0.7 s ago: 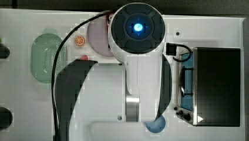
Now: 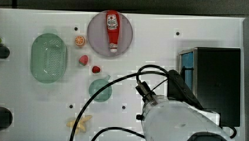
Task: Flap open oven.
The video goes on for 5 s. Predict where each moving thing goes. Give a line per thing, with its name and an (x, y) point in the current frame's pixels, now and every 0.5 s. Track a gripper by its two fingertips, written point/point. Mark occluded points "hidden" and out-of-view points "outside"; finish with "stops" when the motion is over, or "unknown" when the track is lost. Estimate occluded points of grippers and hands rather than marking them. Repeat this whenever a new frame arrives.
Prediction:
blue toaster oven door: (187, 81) (187, 81) (187, 81) (187, 81) (187, 81) (187, 81) (187, 81) (187, 81) (180, 81) (169, 80) (165, 80)
gripper: (159, 111)/(146, 92) (154, 102)/(149, 94) (167, 95)/(160, 89) (197, 89)/(189, 86) (199, 89)/(192, 88) (194, 87)/(187, 86) (193, 87)/(186, 86) (188, 85)/(182, 85) (173, 81)/(167, 81) (158, 80)/(153, 81) (151, 83)/(147, 83)

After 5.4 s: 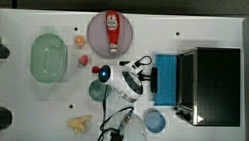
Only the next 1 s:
gripper: (149, 78)/(144, 78) (143, 71)/(138, 67) (138, 81)/(133, 75)

